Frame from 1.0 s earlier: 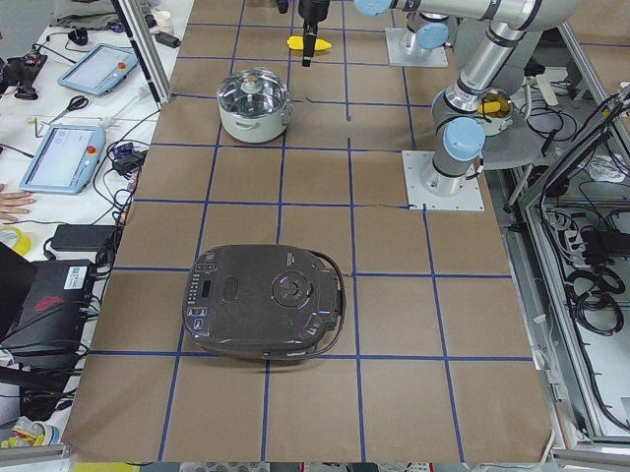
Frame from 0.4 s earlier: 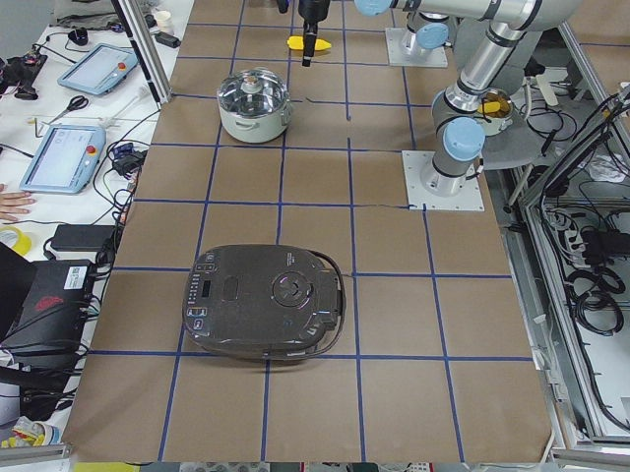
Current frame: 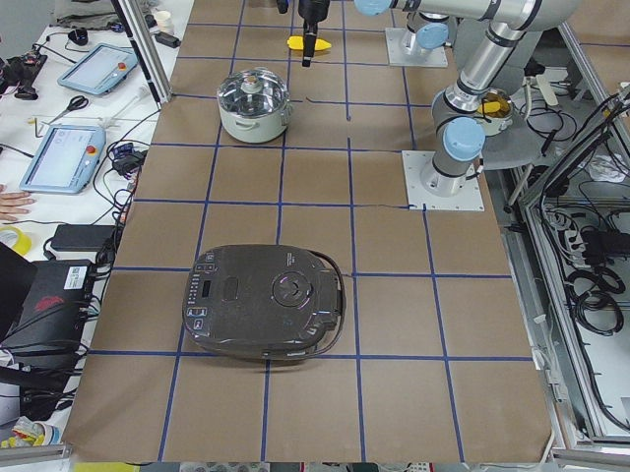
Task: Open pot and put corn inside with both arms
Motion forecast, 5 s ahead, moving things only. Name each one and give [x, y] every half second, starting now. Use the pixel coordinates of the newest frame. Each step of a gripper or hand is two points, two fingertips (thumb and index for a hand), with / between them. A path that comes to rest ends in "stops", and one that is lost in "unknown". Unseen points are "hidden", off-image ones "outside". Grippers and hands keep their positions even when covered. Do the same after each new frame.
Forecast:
glass pot lid: [253, 91] [253, 91] [253, 91] [253, 91] [253, 91] [253, 91] [253, 91] [253, 91] [247, 94] [240, 96] [233, 98]
right gripper: [306, 67]/[307, 61] [304, 66]/[306, 60] [300, 65]/[302, 59] [288, 67]/[290, 61] [267, 75]/[268, 68] [245, 82]/[246, 75] [241, 86]/[242, 79] [246, 89]/[247, 82] [242, 91]/[243, 84] [238, 93]/[238, 86] [234, 94]/[234, 88]
human hand on the right: outside [9, 47]/[14, 44] [22, 51]/[29, 48] [26, 56]/[35, 53] [21, 61]/[29, 60] [16, 66]/[24, 66] stops

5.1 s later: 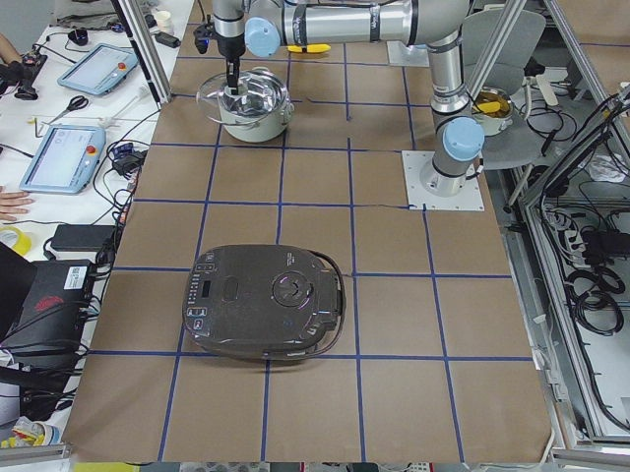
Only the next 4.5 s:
glass pot lid: [232, 98] [250, 136] [267, 173] [277, 194] [278, 196] stops
yellow corn cob: [309, 44] [289, 43] [269, 42] [257, 48] [253, 62] [249, 76] [247, 88] [248, 95] [250, 101] [251, 106]
right gripper: [233, 94]/[233, 88] [249, 132]/[249, 126] [265, 170]/[265, 164] [273, 190]/[273, 183] [272, 188]/[272, 181] [271, 187]/[271, 179] [273, 171]/[274, 164] [284, 132]/[285, 125] [294, 92]/[295, 86] [301, 63]/[302, 57]
left gripper: [304, 51]/[304, 43] [284, 50]/[285, 41] [265, 48]/[265, 39] [252, 54]/[253, 45] [249, 67]/[250, 58] [246, 81]/[247, 72] [244, 89]/[245, 81] outside outside outside

